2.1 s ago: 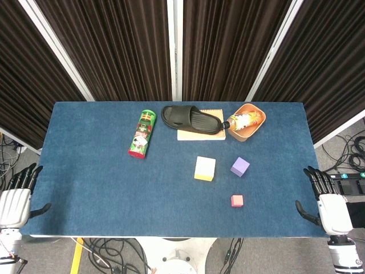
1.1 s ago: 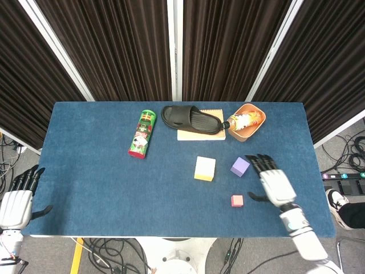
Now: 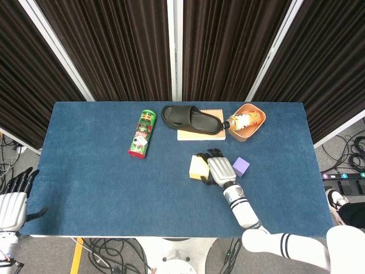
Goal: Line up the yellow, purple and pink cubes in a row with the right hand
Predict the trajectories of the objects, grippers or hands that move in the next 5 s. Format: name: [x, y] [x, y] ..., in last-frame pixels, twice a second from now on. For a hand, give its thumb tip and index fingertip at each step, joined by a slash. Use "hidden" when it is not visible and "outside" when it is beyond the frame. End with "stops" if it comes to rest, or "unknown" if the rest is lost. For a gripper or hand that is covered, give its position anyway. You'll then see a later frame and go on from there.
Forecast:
yellow cube: [200, 168] [177, 166] [173, 167] stops
purple cube: [240, 167] [240, 167] [240, 167] [240, 167] [239, 166] [234, 165] [212, 168] [197, 170] [192, 168] stops
left robot hand: [47, 208]/[39, 170] [43, 211]/[34, 173] [43, 210]/[34, 172] [45, 210]/[37, 171] [46, 210]/[37, 172] [45, 211]/[36, 172] [45, 211]/[36, 173] [45, 212]/[35, 174] stops
right robot hand: [202, 178]/[197, 155] [180, 175]/[173, 152] [189, 179]/[181, 146] [237, 173]/[224, 143] [248, 175]/[233, 151] [239, 173]/[229, 155] [217, 177]/[208, 158] [200, 179]/[193, 158] [198, 179]/[190, 152] [199, 173]/[190, 141] [200, 168]/[190, 137]

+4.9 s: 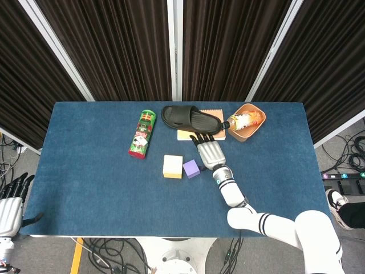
pink cube: hidden hidden [237, 201] [237, 201] [237, 201] hidden hidden [237, 201] [237, 201] [237, 201] [235, 193]
right robot hand: [199, 167]/[190, 136] [202, 171]/[192, 140] [192, 183]/[178, 152] [187, 178]/[173, 147] [189, 175]/[175, 145] [200, 170]/[189, 138] [196, 170]/[184, 139] [213, 179]/[203, 149] [241, 207]/[233, 184] [241, 209]/[235, 193] [236, 199]/[233, 186]

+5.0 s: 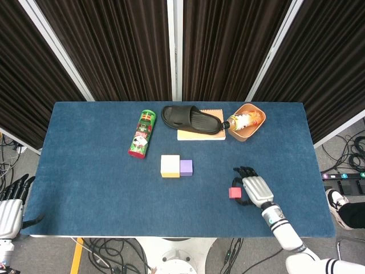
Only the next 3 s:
pink cube: [235, 193] [209, 171] [198, 167] [197, 168] [197, 168] stops
right robot hand: [236, 199]/[233, 186] [210, 178]/[208, 164] [199, 174]/[197, 160] [197, 174]/[194, 159] [203, 170]/[199, 149] [201, 164]/[197, 142] [199, 165]/[195, 142]

